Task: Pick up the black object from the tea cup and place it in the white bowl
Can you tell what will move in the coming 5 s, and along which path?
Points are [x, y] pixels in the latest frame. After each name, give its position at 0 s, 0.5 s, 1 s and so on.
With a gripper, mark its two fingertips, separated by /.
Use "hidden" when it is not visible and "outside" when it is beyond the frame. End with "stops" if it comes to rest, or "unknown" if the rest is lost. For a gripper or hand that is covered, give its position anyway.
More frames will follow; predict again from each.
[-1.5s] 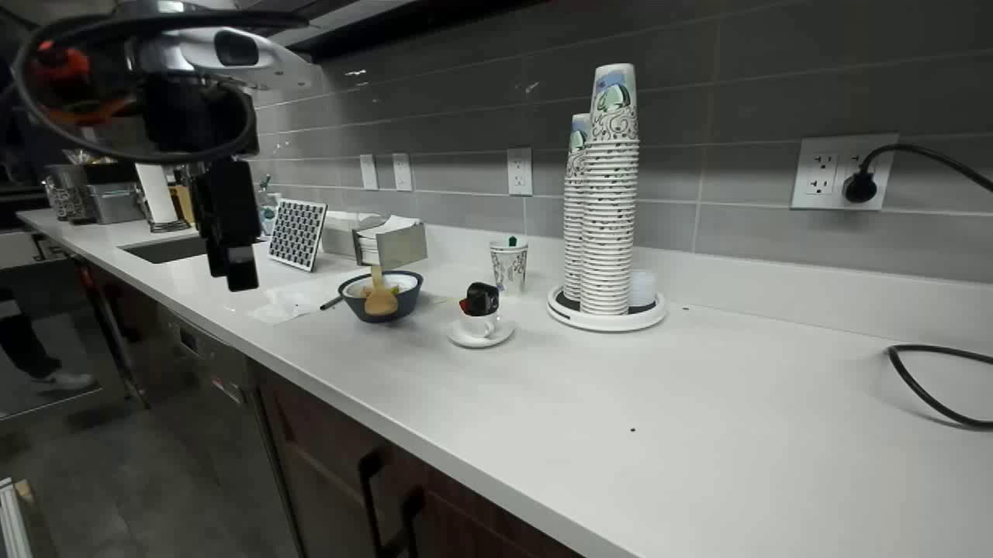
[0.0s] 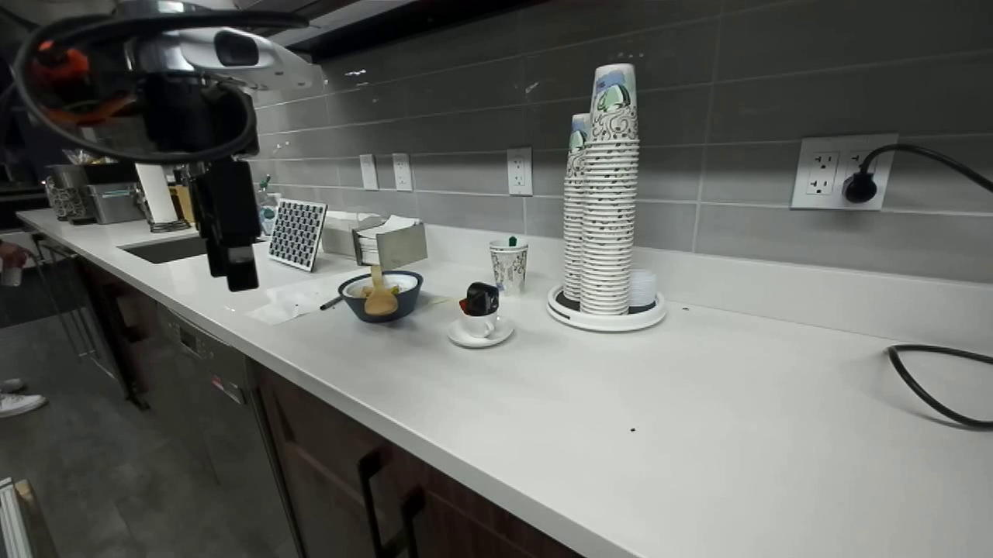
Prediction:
black coffee pod: [482, 299] [482, 299] [482, 299] [482, 299] [482, 299] [482, 299] [482, 299] [482, 299] [480, 299] [466, 286] [428, 247]
gripper: [244, 288]/[227, 276] [247, 286]/[230, 274] [345, 238]/[322, 226] [394, 237]/[367, 229] [405, 261]/[385, 248] [447, 287]/[429, 273] [459, 289]/[439, 275] [486, 303]/[464, 290] [499, 307]/[487, 300] [487, 290]/[479, 286] [451, 233]/[441, 228]

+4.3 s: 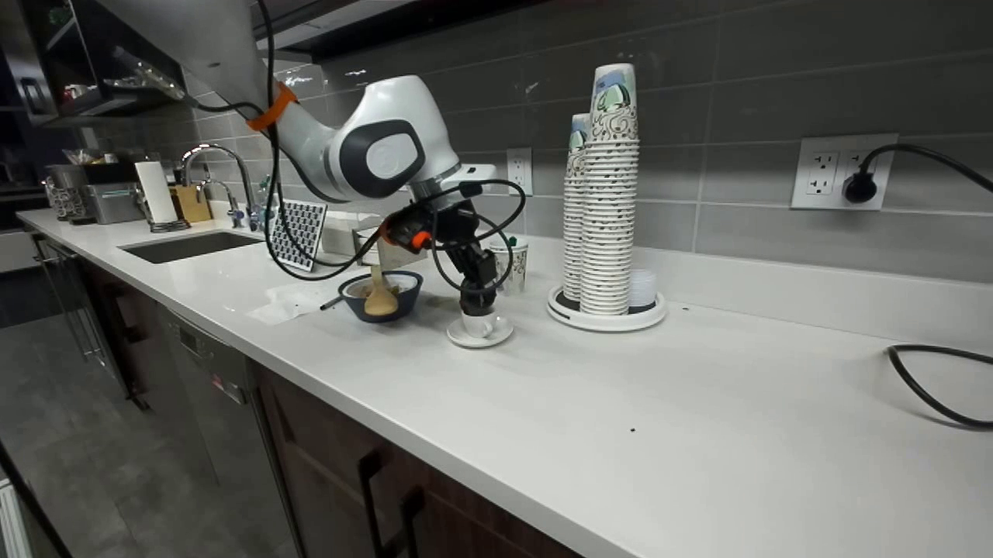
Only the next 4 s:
black coffee pod: [478, 299] [441, 260] [404, 221] [391, 227] [382, 239] [377, 252] [383, 264] [387, 276] [391, 285]
gripper: [491, 299]/[483, 294] [469, 252]/[461, 247] [413, 221]/[403, 216] [412, 224]/[403, 219] [384, 228]/[375, 224] [388, 259]/[380, 255] [395, 265]/[385, 261] [399, 256]/[374, 246] [402, 232]/[367, 226]

